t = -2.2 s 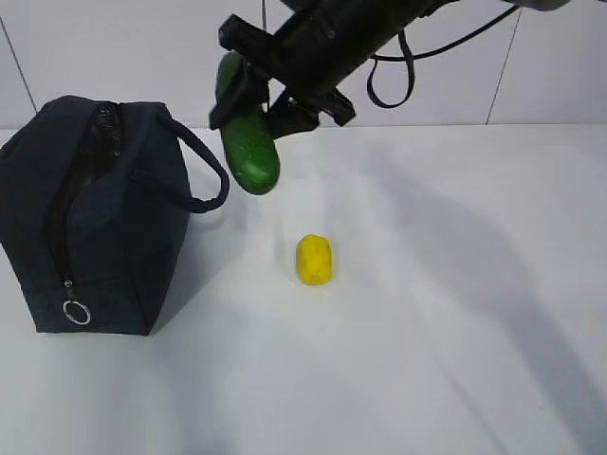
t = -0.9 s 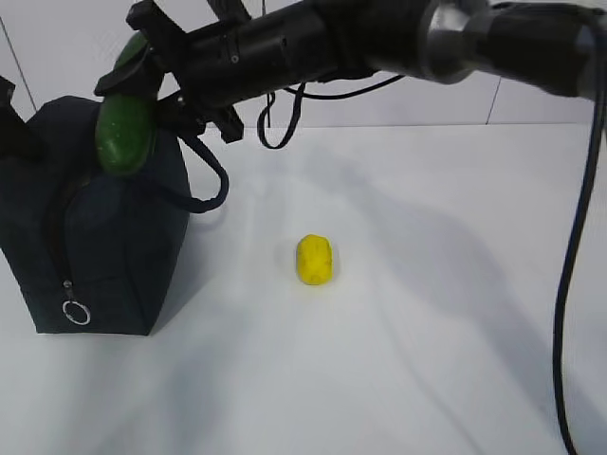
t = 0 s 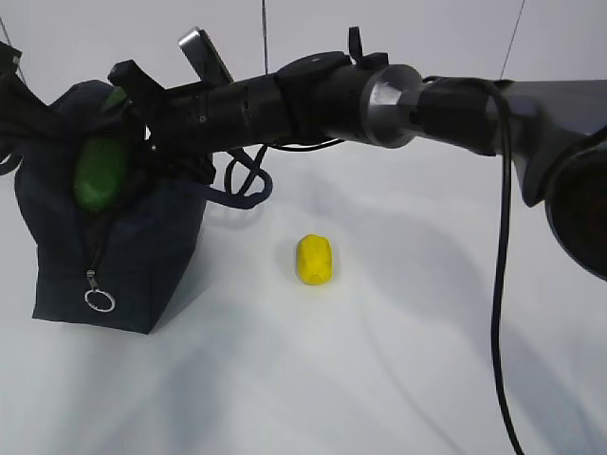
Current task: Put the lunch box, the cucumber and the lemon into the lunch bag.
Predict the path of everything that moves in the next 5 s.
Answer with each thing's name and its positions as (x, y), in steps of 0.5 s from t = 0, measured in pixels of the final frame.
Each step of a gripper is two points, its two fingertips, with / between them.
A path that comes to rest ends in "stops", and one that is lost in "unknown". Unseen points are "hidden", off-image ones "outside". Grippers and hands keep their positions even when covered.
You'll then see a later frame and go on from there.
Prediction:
green cucumber: (107, 152) (126, 167) (131, 178) (112, 194) (85, 211) (84, 212) (83, 212) hidden hidden hidden hidden
navy lunch bag: (108, 209) (110, 204) (107, 200) (101, 199) (95, 201) (97, 205) (87, 210) (70, 213) stops
pale green lunch box: hidden hidden (131, 229) (125, 228) (115, 225) (112, 224) (110, 224) hidden hidden hidden hidden
robot's left gripper: (73, 139)/(73, 139) (81, 126)/(81, 126) (87, 115)/(87, 114) (90, 113)/(90, 112) (55, 111)/(55, 111) (64, 152)/(64, 152) (29, 159)/(29, 159) outside outside stops
robot's right gripper: (92, 130)/(115, 154) (110, 147)/(135, 165) (110, 157)/(137, 174) (107, 159)/(139, 179) (129, 163)/(158, 184) (121, 142)/(148, 162) (172, 115)/(205, 126) (227, 146)/(261, 147) (273, 196)/(307, 195) (282, 215)/(320, 215) (291, 212)/(330, 212)

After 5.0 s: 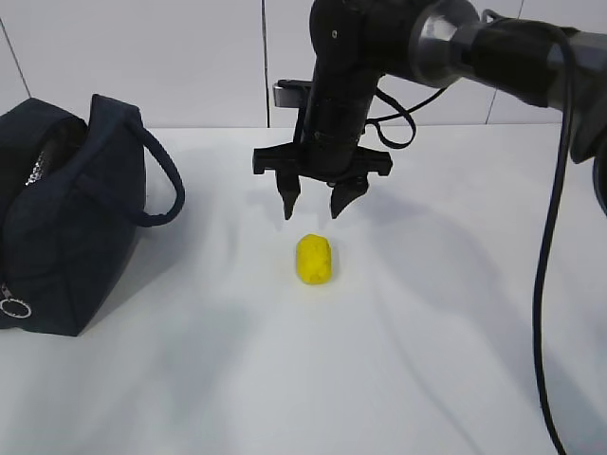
yellow lemon: (314, 259) (314, 259) (314, 259) (312, 259) (310, 260) (303, 262) (239, 221) (162, 169) (113, 129) (87, 118) hidden
robot's left gripper: outside outside outside outside outside outside (4, 174)/(5, 174) stops
robot's right gripper: (291, 212)/(330, 212) (289, 232)/(327, 232) (289, 231)/(328, 231) (288, 246)/(326, 246) (290, 257)/(326, 257) (290, 258)/(318, 258) (252, 237)/(281, 241) (150, 151)/(179, 172) (87, 95)/(115, 122) (77, 92)/(103, 119) (77, 109)/(108, 139)

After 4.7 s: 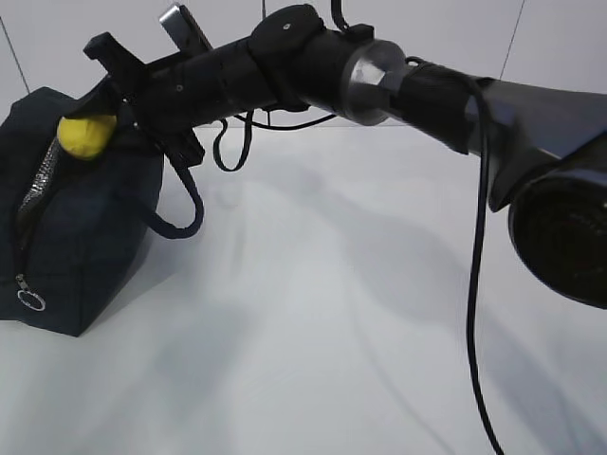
yellow lemon: (87, 133) hidden hidden hidden (63, 204) (63, 204) (63, 204) (63, 205) (66, 208) (75, 209) (108, 210)
navy lunch bag: (72, 211) (72, 211) (72, 211) (72, 211) (76, 211) (78, 211) (78, 211) (79, 212) (79, 212) (84, 212) (111, 212)
pale green lunch box: hidden hidden hidden hidden hidden hidden hidden hidden (109, 222) (117, 222) (146, 219)
robot's left gripper: (5, 172)/(6, 172) (5, 172)/(6, 172) (5, 172)/(5, 172) (5, 173)/(5, 173) (11, 174)/(11, 174) (23, 176)/(23, 176) (22, 176)/(22, 176) (24, 174)/(24, 174) (24, 173)/(24, 173) (25, 171)/(25, 171) (78, 160)/(78, 160)
robot's right gripper: (80, 111)/(106, 137) (76, 108)/(109, 140) (61, 87)/(95, 123) (71, 108)/(113, 132) (127, 134)/(173, 148) (127, 162)/(171, 175) (134, 169)/(176, 182) (136, 171)/(178, 182) (141, 189)/(162, 196) (154, 212)/(154, 212) (196, 203)/(196, 203)

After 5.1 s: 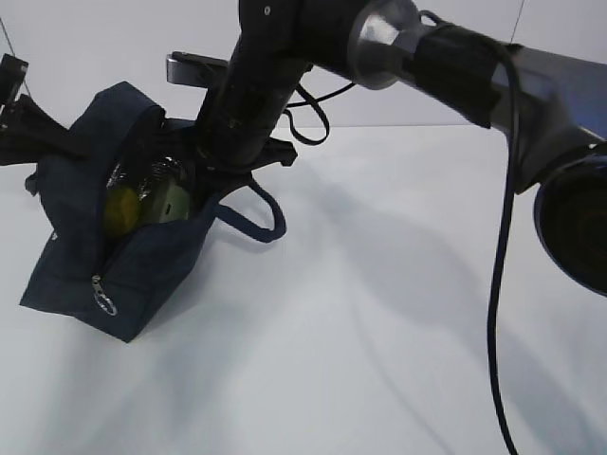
yellow lemon: (120, 210) hidden hidden hidden hidden (242, 185) (247, 187) (263, 187) hidden hidden hidden
navy lunch bag: (122, 212) (165, 202) (207, 191) (250, 181) (256, 182) (254, 184) (258, 186) (272, 187) (278, 187) stops
pale green lunch box: (156, 218) (191, 210) (225, 201) (259, 193) (266, 192) (267, 192) (275, 191) (286, 189) stops
robot's left gripper: (93, 158)/(93, 158) (153, 144)/(153, 144) (186, 126)/(186, 126) (223, 139)/(223, 139) (223, 149)/(224, 149) (207, 156)/(207, 155) (204, 160)/(205, 159) (205, 157)/(212, 137) (216, 125)/(219, 97) (193, 107)/(196, 81) (129, 114)/(144, 100)
robot's right gripper: (204, 199)/(204, 199) (238, 144)/(238, 144) (266, 140)/(266, 140) (290, 138)/(290, 138) (296, 139)/(296, 139) (311, 134)/(313, 133) (310, 130)/(316, 129) (295, 135)/(330, 124) (291, 118)/(328, 108) (292, 62)/(333, 55) (277, 13)/(322, 11)

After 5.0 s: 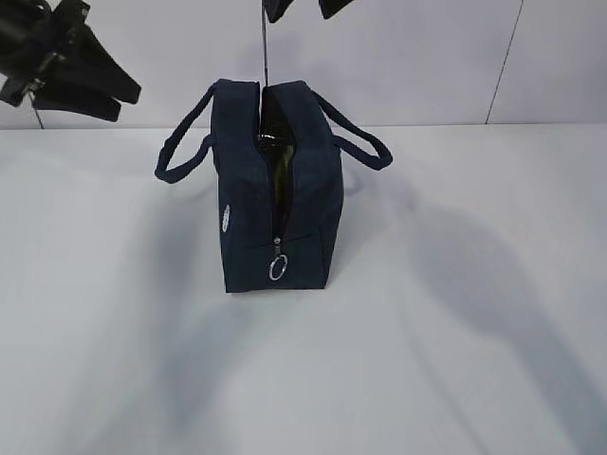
robot's left gripper: (129, 114)/(144, 100) (46, 111)/(66, 108) outside/(14, 69) outside outside stops
robot's right gripper: (277, 13)/(322, 11) outside (318, 26)/(367, 13) (370, 128)/(416, 107) (366, 254)/(405, 231) (325, 221)/(363, 208) (293, 270)/(327, 250) (302, 281)/(336, 260) (288, 312)/(320, 288) (266, 296)/(297, 274) (255, 288)/(286, 269)

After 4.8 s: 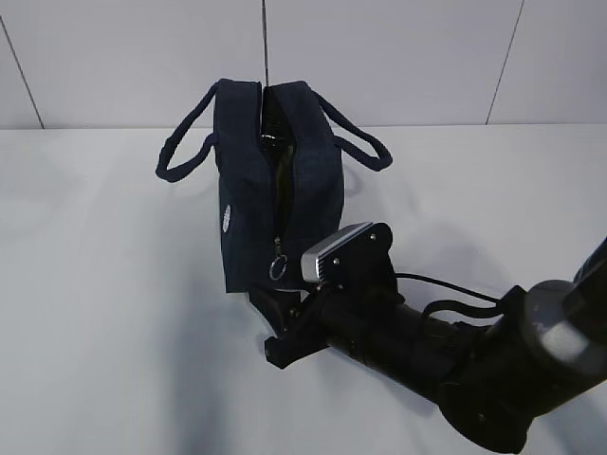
robot's right gripper: (259, 292)/(290, 272) (263, 282)/(295, 265) (259, 287)/(291, 271) (257, 280)/(289, 263) (266, 274)/(297, 260) (272, 264)/(300, 253) (265, 269)/(290, 258) (262, 265)/(287, 255) (264, 277)/(288, 267) (266, 274)/(287, 266) (283, 270)/(300, 265)

